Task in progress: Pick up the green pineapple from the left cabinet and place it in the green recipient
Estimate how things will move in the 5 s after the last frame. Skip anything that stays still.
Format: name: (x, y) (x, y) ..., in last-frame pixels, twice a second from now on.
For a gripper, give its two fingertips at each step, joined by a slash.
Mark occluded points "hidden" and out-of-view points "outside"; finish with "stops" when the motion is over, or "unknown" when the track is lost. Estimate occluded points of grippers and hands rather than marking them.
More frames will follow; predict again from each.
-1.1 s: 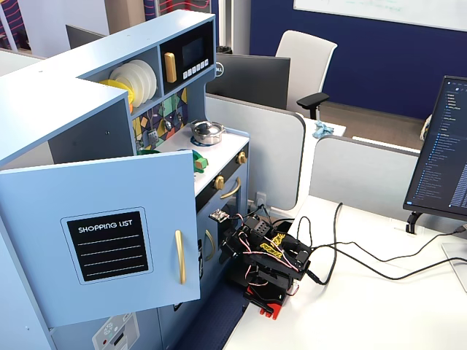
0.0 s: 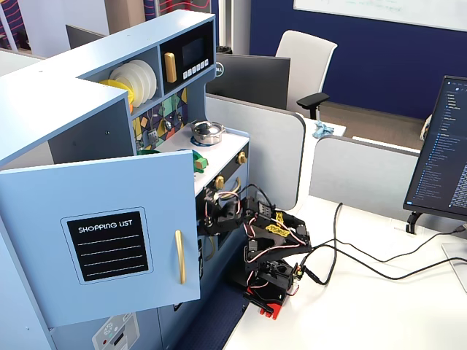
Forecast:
black robot gripper: (183, 228)/(184, 235) (173, 226)/(173, 233) (157, 231)/(158, 240) (140, 239)/(143, 251) (129, 239)/(133, 253) (122, 237)/(126, 252) (115, 235)/(118, 251) (110, 238)/(112, 248) (151, 211)/(152, 219) (163, 163)/(157, 172) (153, 137)/(143, 146)

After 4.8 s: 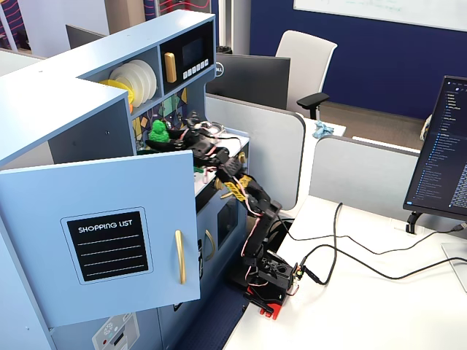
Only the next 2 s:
green toy pineapple: (159, 134) (147, 147) hidden hidden hidden
black robot gripper: (157, 132)/(146, 141) (148, 144)/(139, 153) (165, 157)/(152, 168) (208, 236)/(209, 240) (220, 263)/(222, 265)

